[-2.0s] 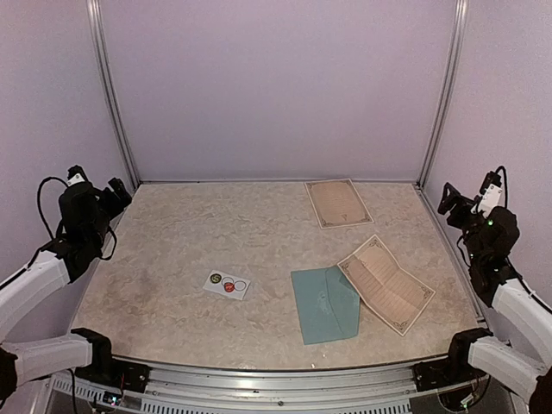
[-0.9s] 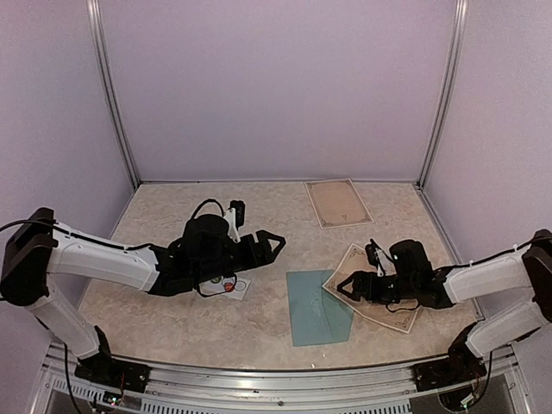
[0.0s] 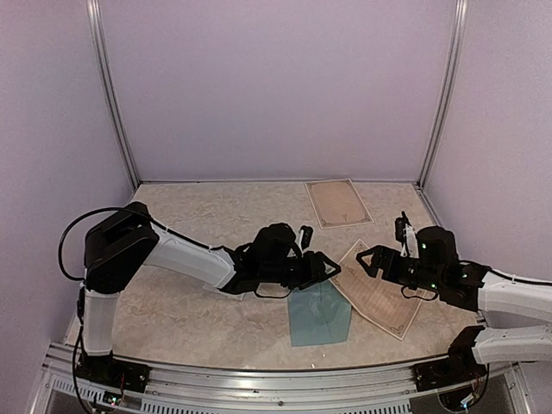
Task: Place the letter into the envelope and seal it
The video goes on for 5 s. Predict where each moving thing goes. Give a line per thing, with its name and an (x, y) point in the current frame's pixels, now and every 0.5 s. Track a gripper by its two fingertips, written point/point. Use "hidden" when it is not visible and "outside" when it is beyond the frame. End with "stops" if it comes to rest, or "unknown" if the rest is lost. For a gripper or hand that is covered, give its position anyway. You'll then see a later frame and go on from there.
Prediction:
creased cream letter sheet: (377, 288) (370, 281) (344, 250) (327, 210) (327, 205) (328, 207) (330, 198) (321, 204) (315, 206) (332, 208) (333, 212)
robot's left gripper: (326, 276)/(340, 270) (342, 281)/(342, 281) (322, 198)/(322, 198) (310, 191)/(310, 191) (309, 197)/(309, 197) (299, 194)/(299, 194) (270, 188)/(275, 203) (203, 153)/(210, 153) (260, 193)/(271, 200) (300, 213)/(305, 228) (314, 223)/(314, 230)
robot's right gripper: (358, 256)/(381, 263) (365, 250)/(388, 258) (366, 232)/(385, 240) (358, 230)/(364, 239) (353, 230)/(351, 242) (360, 226)/(358, 228) (379, 220)/(379, 220) (375, 218)/(374, 218) (368, 215)/(368, 215) (355, 213)/(355, 213) (351, 214)/(351, 214)

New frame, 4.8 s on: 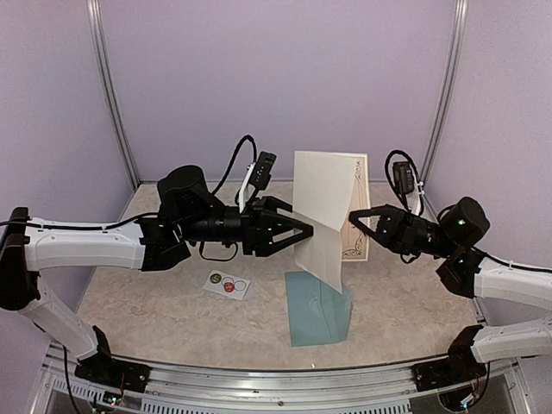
creased cream letter sheet: (328, 215) (343, 207) (316, 238) (306, 254) (305, 256) (303, 254) (297, 261) (284, 277) (274, 245) (262, 212) (282, 206)
robot's left gripper: (311, 218)/(312, 230) (313, 229)/(313, 230) (290, 231)/(290, 231) (284, 252)/(284, 252) (282, 243)/(282, 244) (277, 240)/(277, 243) (253, 216)/(270, 238) (283, 271)/(285, 276) (273, 244)/(273, 245) (254, 206)/(254, 206) (254, 214)/(265, 216)
robot's right gripper: (351, 216)/(350, 216) (352, 209)/(352, 209) (370, 202)/(373, 197) (345, 214)/(349, 197) (332, 256)/(327, 243) (331, 247)/(331, 247) (318, 255)/(318, 255) (304, 269)/(304, 269) (306, 244)/(318, 234) (278, 212)/(281, 207) (274, 207)/(274, 207)

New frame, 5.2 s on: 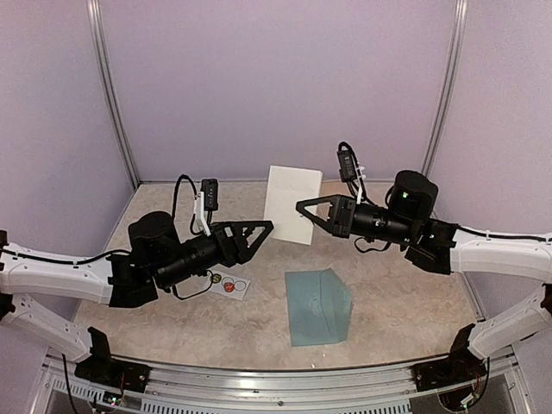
creased cream letter sheet: (292, 205) (341, 279) (341, 294) (340, 306) (328, 300) (324, 298) (326, 298) (323, 298) (315, 298) stops
robot's left gripper: (254, 224)/(271, 224) (277, 288)/(295, 284) (278, 307)/(296, 303) (288, 306)/(301, 304) (291, 306)/(301, 304) (291, 306)/(296, 305) (286, 304)/(298, 301) (289, 300)/(300, 298) (290, 299)/(300, 297) (288, 296)/(299, 294) (268, 254)/(287, 247)
robot's right gripper: (298, 205)/(298, 205) (346, 283)/(346, 283) (350, 307)/(350, 307) (344, 305)/(345, 305) (331, 297)/(332, 297) (321, 293)/(327, 296) (326, 290)/(344, 293) (326, 297)/(341, 298) (314, 297)/(330, 298) (309, 287)/(331, 287) (325, 214)/(345, 216)

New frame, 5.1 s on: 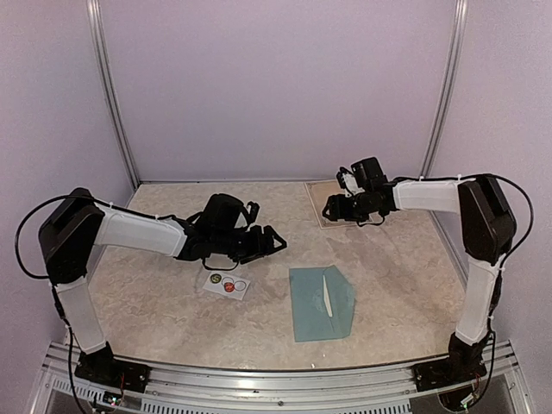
creased cream letter sheet: (315, 298) (315, 298) (315, 298) (315, 298) (315, 298) (315, 298) (313, 298) (308, 299) (310, 302) (308, 304) (304, 306)
smooth cream letter sheet: (338, 203) (338, 203) (330, 213) (318, 229) (317, 237) (316, 237) (313, 236) (309, 232) (308, 236) (310, 221) (310, 188)
teal envelope: (322, 304) (322, 304) (322, 304) (322, 304) (322, 304) (322, 304) (320, 304) (317, 305) (318, 308) (316, 310) (311, 310)
robot's left gripper: (266, 252)/(285, 245) (260, 249)/(280, 241) (254, 250)/(274, 243) (255, 242)/(275, 234) (269, 250)/(289, 242) (277, 252)/(292, 245) (285, 248)/(299, 241) (286, 248)/(299, 241) (285, 251)/(293, 247) (263, 245)/(279, 237) (248, 193)/(265, 188)
robot's right gripper: (324, 213)/(343, 214) (314, 215)/(330, 216) (311, 228)/(325, 229) (294, 265)/(309, 265) (337, 237)/(355, 241) (338, 234)/(354, 238) (326, 237)/(340, 241) (317, 240)/(330, 245) (318, 246)/(325, 250) (321, 226)/(324, 229) (329, 199)/(331, 201)

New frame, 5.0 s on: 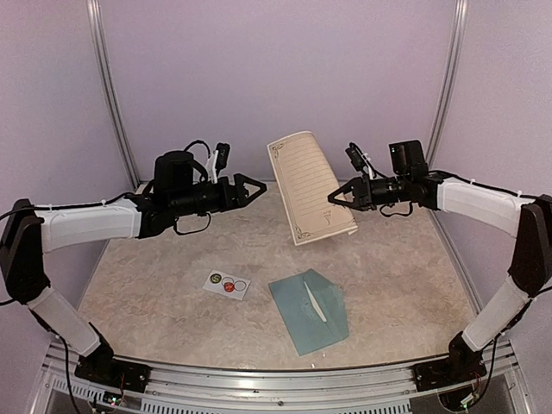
smooth cream letter sheet: (310, 188) (301, 190) (299, 188) (278, 171) (283, 165) (294, 174) (292, 197) (278, 212) (280, 227) (285, 258) (280, 282)
robot's left gripper: (248, 193)/(265, 188) (281, 197)/(284, 196) (283, 190)/(284, 190) (271, 164)/(272, 164) (272, 165)/(272, 165) (264, 192)/(279, 194) (201, 199)/(215, 197) (227, 214)/(230, 215) (236, 216)/(236, 216) (252, 259)/(252, 259) (255, 280)/(255, 280)
robot's right gripper: (329, 199)/(331, 201) (323, 204)/(324, 205) (340, 204)/(347, 214) (332, 193)/(331, 203) (320, 187)/(315, 198) (323, 184)/(323, 184) (322, 179)/(322, 179) (317, 216)/(317, 216) (316, 221)/(316, 221) (307, 249)/(310, 249) (281, 274)/(297, 274)

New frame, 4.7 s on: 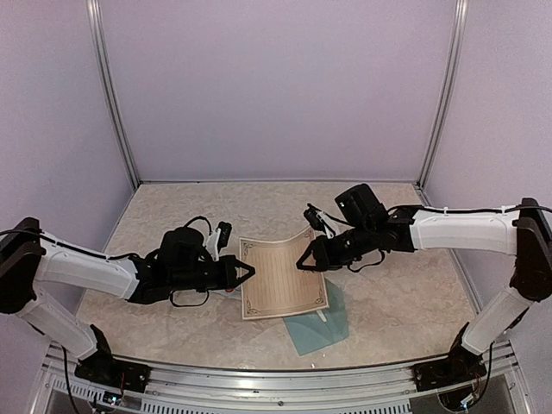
smooth cream letter sheet: (282, 277) (280, 284) (278, 289) (277, 290) (274, 291) (279, 292) (285, 293) (285, 293) (285, 292) (278, 292) (269, 295)
robot's left gripper: (253, 271)/(254, 271) (254, 285)/(254, 284) (250, 285)/(251, 285) (249, 287)/(249, 287) (249, 288)/(249, 288) stops
robot's right gripper: (297, 266)/(304, 265) (276, 274)/(294, 275) (272, 272)/(291, 274) (280, 269)/(302, 271) (281, 272)/(301, 275) (279, 279)/(300, 281) (317, 265)/(338, 269) (311, 273)/(329, 276) (304, 264)/(315, 266) (282, 272)/(295, 273) (263, 278)/(281, 278)

